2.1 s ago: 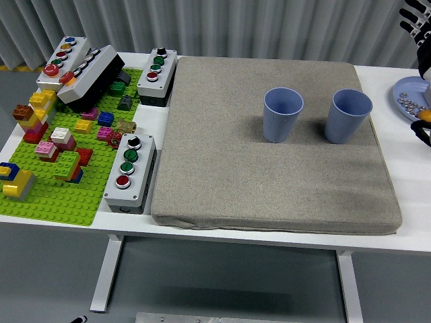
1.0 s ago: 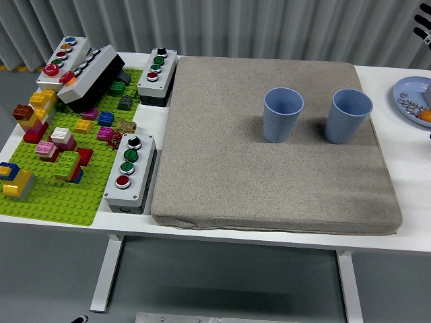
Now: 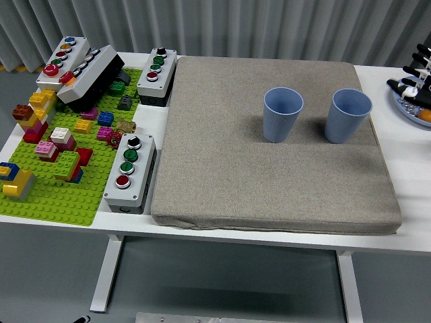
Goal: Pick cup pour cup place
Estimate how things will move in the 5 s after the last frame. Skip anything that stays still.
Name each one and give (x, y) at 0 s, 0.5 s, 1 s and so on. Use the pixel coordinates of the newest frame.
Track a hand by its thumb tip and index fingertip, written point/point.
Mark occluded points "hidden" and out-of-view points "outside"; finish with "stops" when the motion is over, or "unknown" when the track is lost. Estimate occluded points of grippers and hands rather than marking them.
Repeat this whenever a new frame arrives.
right robot hand: (388, 81)/(418, 45) (371, 120)/(399, 84) (363, 134)/(391, 102) (358, 138)/(383, 109) (353, 138)/(378, 109) (347, 135)/(372, 108) (343, 133)/(369, 106) (341, 130)/(367, 105) (339, 126)/(366, 102) (336, 123)/(364, 102) (333, 120)/(363, 102)
left robot hand: (90, 318)/(0, 322) (92, 318)/(0, 319) (94, 318)/(0, 317) (96, 317)/(0, 314) (97, 316)/(1, 312) (97, 315)/(1, 311) (96, 314)/(1, 310) (97, 312)/(1, 308) (98, 309)/(2, 305) (98, 308)/(2, 303) (98, 307)/(3, 301)

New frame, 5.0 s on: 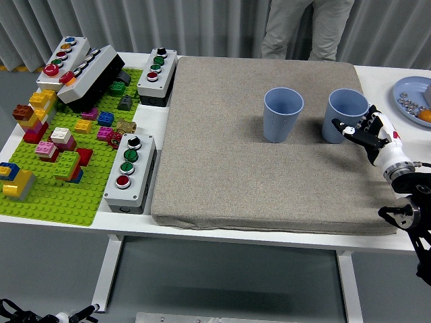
blue plastic cup: (344, 115) (344, 115) (343, 111) (342, 89) (323, 81) (317, 82) stops
right robot hand: (333, 120)/(363, 102) (332, 120)/(363, 102) (331, 116)/(363, 97) (328, 99)/(362, 72) (312, 99)/(338, 61) (306, 103)/(322, 59) (307, 102)/(318, 57) (309, 102)/(315, 57) (310, 102)/(312, 58) (310, 102)/(309, 58) (310, 102)/(306, 58)

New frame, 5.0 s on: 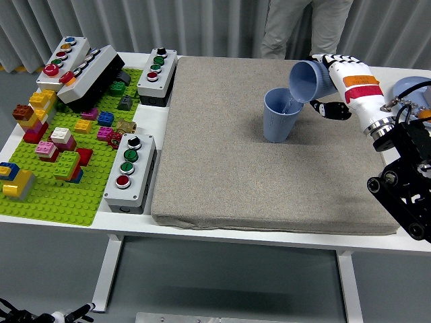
blue plastic cup: (316, 81) (314, 82) (313, 79) (316, 75) (317, 75) (316, 75) (315, 77) (317, 76) (336, 67) (354, 75) (350, 94)
right robot hand: (310, 102)/(306, 58) (308, 103)/(303, 60) (309, 99)/(303, 57) (312, 95)/(305, 53) (312, 95)/(305, 53) (313, 95)/(305, 53) (314, 97)/(304, 55) (312, 96)/(306, 54) (326, 83)/(347, 45) (343, 82)/(377, 64) (342, 96)/(374, 89)

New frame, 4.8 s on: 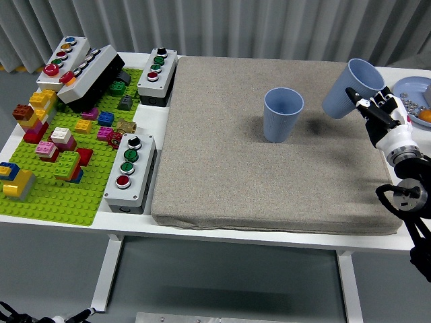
blue plastic cup: (353, 87) (347, 105) (343, 113) (339, 118) (337, 120) stops
right robot hand: (346, 89)/(377, 84) (337, 106)/(369, 98) (331, 116)/(364, 104) (327, 123)/(360, 108) (325, 126)/(358, 107) (323, 128)/(355, 105) (326, 133)/(356, 108) (339, 153)/(360, 117) outside outside (430, 54)/(430, 17)

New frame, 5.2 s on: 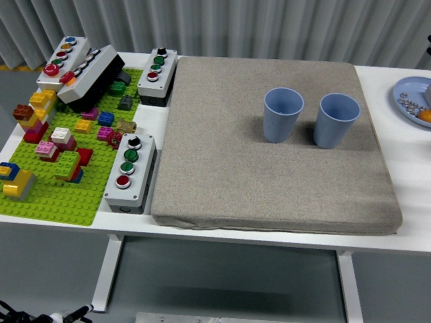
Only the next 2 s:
right robot hand: (430, 54)/(430, 17) (430, 51)/(430, 15) (430, 44)/(424, 24) (428, 50)/(412, 33) (430, 39)/(419, 18)
left robot hand: (92, 307)/(0, 301) (91, 309)/(0, 308) (87, 318)/(0, 322) outside (81, 322)/(0, 322)

